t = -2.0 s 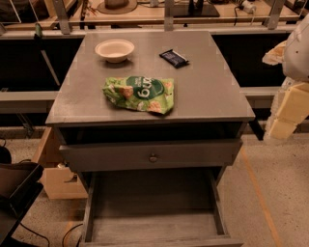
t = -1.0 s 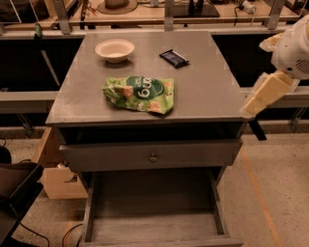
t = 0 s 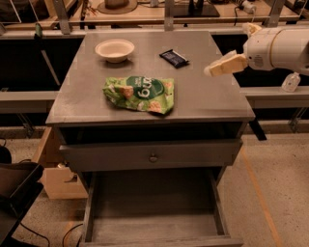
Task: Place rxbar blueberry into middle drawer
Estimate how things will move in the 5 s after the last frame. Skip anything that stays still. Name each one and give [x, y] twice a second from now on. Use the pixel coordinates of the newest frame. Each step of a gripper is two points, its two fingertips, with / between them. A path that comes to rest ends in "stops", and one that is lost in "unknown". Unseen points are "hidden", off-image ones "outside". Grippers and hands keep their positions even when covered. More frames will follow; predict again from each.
dark blue rxbar snack bar: [174, 58] [174, 58] [174, 58] [174, 58] [174, 58] [174, 58] [174, 58] [174, 58] [174, 58] [171, 59] [163, 61]
robot gripper with cream fingers: [205, 72]/[244, 27] [198, 65]/[239, 22] [192, 64]/[232, 22] [179, 62]/[213, 26] [172, 58]/[204, 27] [169, 59]/[200, 30] [166, 61]/[197, 34] [162, 68]/[192, 43] [159, 73]/[187, 52] [159, 71]/[180, 54] [161, 67]/[169, 58]

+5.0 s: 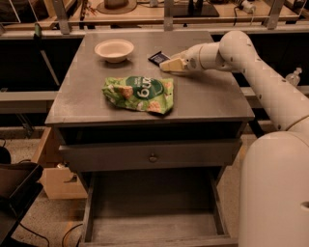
dark blue rxbar snack bar: [163, 61] [162, 59] [162, 55] [172, 37] [190, 23] [215, 31] [244, 51] [247, 92] [248, 120] [249, 148] [228, 170]
robot gripper with cream fingers: [161, 67]/[169, 58] [161, 65]/[169, 56] [160, 60]/[168, 51] [171, 41]/[179, 32] [189, 28]/[198, 16] [215, 37]/[225, 23] [244, 59]/[256, 42] [248, 102]/[259, 85] [250, 130]/[260, 115] [251, 158]/[260, 144] [231, 181]/[238, 166]

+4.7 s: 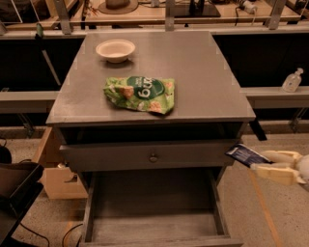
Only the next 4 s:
dark blue rxbar snack bar: [249, 157] [218, 177] [199, 186] [187, 190] [175, 194] [166, 196] [162, 197] [163, 199] [169, 207]
robot gripper with cream fingers: [252, 168]/[261, 154] [221, 187]/[227, 172] [202, 196]/[206, 180] [189, 199]/[193, 183] [176, 202]/[180, 187] [167, 203]/[170, 189] [162, 205]/[166, 190] [161, 203]/[166, 188] [160, 203]/[167, 184]

